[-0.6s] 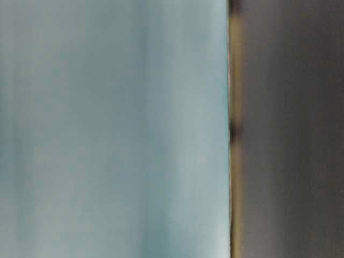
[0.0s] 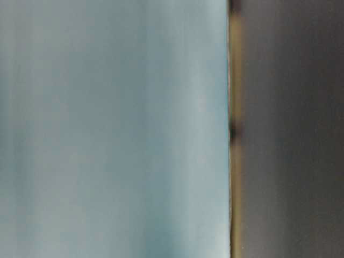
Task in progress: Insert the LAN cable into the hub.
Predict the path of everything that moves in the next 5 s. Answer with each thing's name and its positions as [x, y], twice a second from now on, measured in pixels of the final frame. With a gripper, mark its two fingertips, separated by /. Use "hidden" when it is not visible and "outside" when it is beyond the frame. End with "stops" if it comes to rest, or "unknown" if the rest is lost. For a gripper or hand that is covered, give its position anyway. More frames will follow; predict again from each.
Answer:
gray USB hub: hidden hidden hidden hidden hidden hidden [287, 221] [270, 228] [269, 222] [268, 216] [272, 212]
blue LAN cable: hidden hidden hidden hidden hidden hidden hidden hidden hidden [336, 98] [322, 88]
left gripper: outside outside outside outside [341, 242]/[343, 256] [327, 238]/[334, 249] [276, 231]/[294, 236] [261, 236]/[277, 244] [260, 231]/[276, 238] [259, 225]/[276, 233] [262, 221]/[279, 228]
right gripper: outside outside outside outside outside outside outside [332, 59]/[343, 37] [332, 72]/[343, 58] [333, 84]/[343, 78] [313, 109]/[325, 108]

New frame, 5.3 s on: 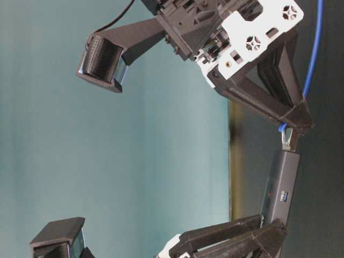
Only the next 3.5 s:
gray USB hub: [275, 210] [277, 211] [282, 205] [286, 199] [292, 201] [295, 205] hidden hidden
blue LAN cable: [309, 80] [312, 81] [320, 78] [325, 76] [327, 77] [330, 81] hidden hidden
left gripper: [266, 218]/[282, 226] [268, 219]/[284, 227] [273, 212]/[290, 220] [277, 205]/[294, 213] [281, 207]/[299, 215] [283, 211]/[303, 219] [289, 208]/[323, 225] [198, 234]/[209, 254]
right gripper: [295, 128]/[307, 129] [297, 132]/[310, 134] [302, 131]/[317, 135] [308, 129]/[322, 133] [306, 132]/[325, 133] [295, 102]/[326, 98] [272, 50]/[291, 38] outside

